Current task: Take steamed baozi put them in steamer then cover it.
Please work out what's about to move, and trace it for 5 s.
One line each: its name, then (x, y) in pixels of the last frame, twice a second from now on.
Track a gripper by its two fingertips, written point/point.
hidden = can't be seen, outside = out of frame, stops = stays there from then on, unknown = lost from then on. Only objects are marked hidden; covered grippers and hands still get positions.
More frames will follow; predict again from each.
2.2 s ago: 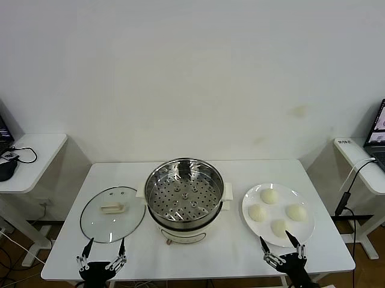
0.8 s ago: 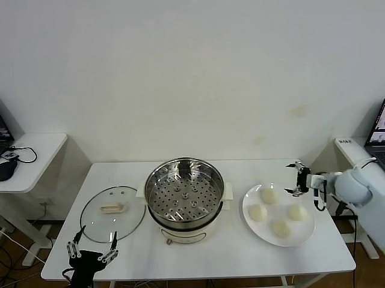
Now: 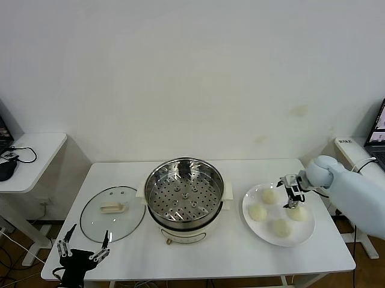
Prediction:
white baozi: (269, 196) (269, 196) (269, 193) (262, 173) (241, 150) (193, 156) (189, 163) (186, 169) (183, 175) stops
robot's left gripper: (76, 226)/(107, 231) (73, 227)/(105, 232) (75, 227)/(106, 233) (79, 225)/(110, 231) (78, 224)/(108, 230) (73, 223)/(104, 228) (73, 222)/(105, 227) (74, 222)/(105, 227) (75, 220)/(106, 225) (80, 217)/(111, 224) (80, 215)/(110, 222)
robot's right gripper: (278, 188)/(283, 208) (272, 187)/(276, 205) (270, 189)/(273, 202) (271, 171)/(274, 185) (237, 137)/(241, 152) (190, 150)/(200, 163) (179, 167)/(192, 176) (176, 170)/(192, 178) (180, 153)/(198, 167) (239, 151)/(250, 172) (267, 183)/(274, 205)

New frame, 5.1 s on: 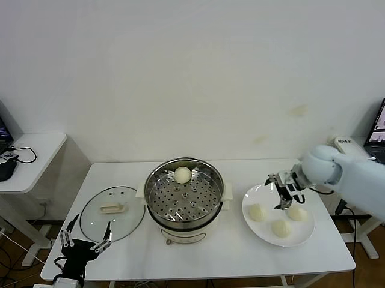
white baozi: (257, 212) (257, 212) (257, 212) (261, 204) (259, 182) (229, 163) (190, 169) (167, 185) (165, 190) (164, 193) (164, 193)
robot's left gripper: (78, 216)/(109, 222) (73, 219)/(104, 225) (72, 220)/(103, 226) (74, 219)/(105, 225) (77, 214)/(108, 221) (74, 208)/(105, 215) (67, 207)/(100, 213) (66, 207)/(99, 213) (66, 207)/(99, 213) (69, 205)/(102, 211) (75, 206)/(107, 213)
robot's right gripper: (267, 188)/(274, 210) (261, 202)/(267, 223) (256, 206)/(261, 223) (258, 202)/(262, 217) (263, 177)/(266, 193) (230, 152)/(232, 170) (186, 162)/(188, 179) (167, 179)/(169, 195) (163, 182)/(165, 201) (182, 173)/(187, 196) (234, 170)/(243, 193)

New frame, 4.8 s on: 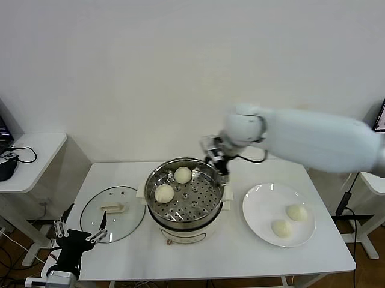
white baozi: (280, 227) (280, 227) (280, 227) (280, 227) (279, 226) (283, 216) (269, 179) (229, 164) (196, 181) (179, 203) (179, 210)
robot's left gripper: (73, 205)/(105, 212) (75, 208)/(107, 215) (73, 209)/(105, 216) (66, 212)/(99, 218) (64, 212)/(97, 218) (65, 211)/(97, 217) (67, 209)/(99, 215) (62, 207)/(95, 213) (56, 207)/(90, 212) stops
robot's right gripper: (210, 166)/(218, 189) (262, 183)/(273, 206) (281, 205)/(291, 227) (283, 215)/(291, 236) (278, 219)/(284, 238) (280, 214)/(286, 231) (271, 174)/(276, 191) (226, 152)/(233, 170) (188, 175)/(199, 190) (172, 198)/(188, 209) (170, 208)/(188, 217)

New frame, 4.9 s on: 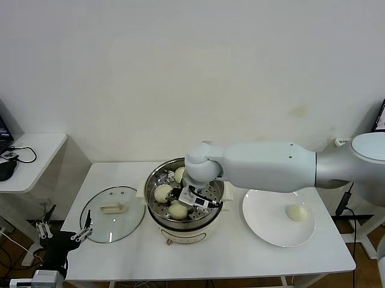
white baozi: (297, 212) (297, 212) (297, 212) (297, 212) (297, 212) (297, 212) (297, 212) (297, 212) (296, 206) (283, 184) (242, 158)
robot's left gripper: (55, 206)/(89, 210) (56, 206)/(89, 210) (56, 204)/(90, 209) (59, 203)/(92, 208) (63, 202)/(95, 208) (62, 203)/(94, 210) (60, 205)/(93, 211) (60, 205)/(92, 211) (60, 205)/(93, 211) (63, 203)/(95, 209) (61, 201)/(94, 207)
robot's right gripper: (170, 206)/(188, 215) (171, 210)/(192, 219) (175, 193)/(197, 204) (212, 163)/(228, 181) (268, 172)/(278, 194) (296, 192)/(302, 213) (299, 202)/(304, 223) (296, 205)/(300, 223) (299, 204)/(302, 218) (287, 179)/(290, 194) (246, 152)/(249, 169)

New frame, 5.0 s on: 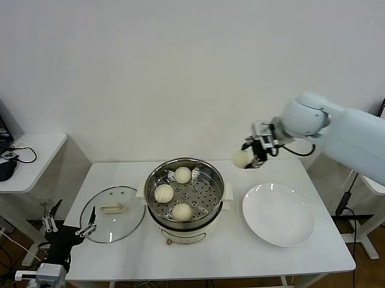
white baozi: (242, 158) (223, 171) (204, 185) (202, 188) stops
robot's left gripper: (61, 201)/(94, 207) (56, 199)/(90, 205) (53, 198)/(87, 204) (54, 198)/(87, 204) (55, 197)/(88, 203) (58, 198)/(91, 204) (63, 199)/(94, 205) (71, 200)/(93, 213) (96, 204)/(104, 219) (106, 195)/(111, 210) (106, 189)/(110, 204)
robot's right gripper: (246, 152)/(249, 169) (210, 167)/(213, 184) (201, 179)/(203, 195) (203, 181)/(205, 199) (202, 172)/(203, 194) (206, 161)/(200, 184) (226, 147)/(209, 165) (299, 180)/(275, 185) (332, 202)/(304, 202) (343, 211)/(314, 209) (347, 215)/(317, 213)

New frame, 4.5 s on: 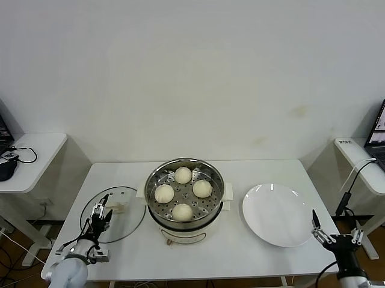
glass lid with cream handle: (112, 214) (112, 214) (112, 214) (110, 212) (100, 208) (85, 192) (99, 181) (135, 178) (166, 178) (183, 184) (185, 189)
robot's left gripper: (106, 195)/(111, 210) (106, 189)/(110, 204) (105, 186)/(110, 200) (108, 191)/(110, 197) (99, 189)/(100, 191) (75, 174)/(76, 175) (93, 155)/(94, 157) (133, 157)/(134, 159) (159, 154)/(160, 156) (182, 159)/(182, 161) (183, 166)/(184, 167)
robot's right gripper: (343, 211)/(314, 209) (347, 215)/(317, 213) (343, 217)/(313, 215) (339, 215)/(310, 213) (338, 213)/(308, 211) (330, 210)/(302, 210) (321, 211)/(293, 212) (309, 211)/(281, 213) (300, 209)/(273, 213) (297, 211)/(271, 215) (296, 212)/(270, 216)

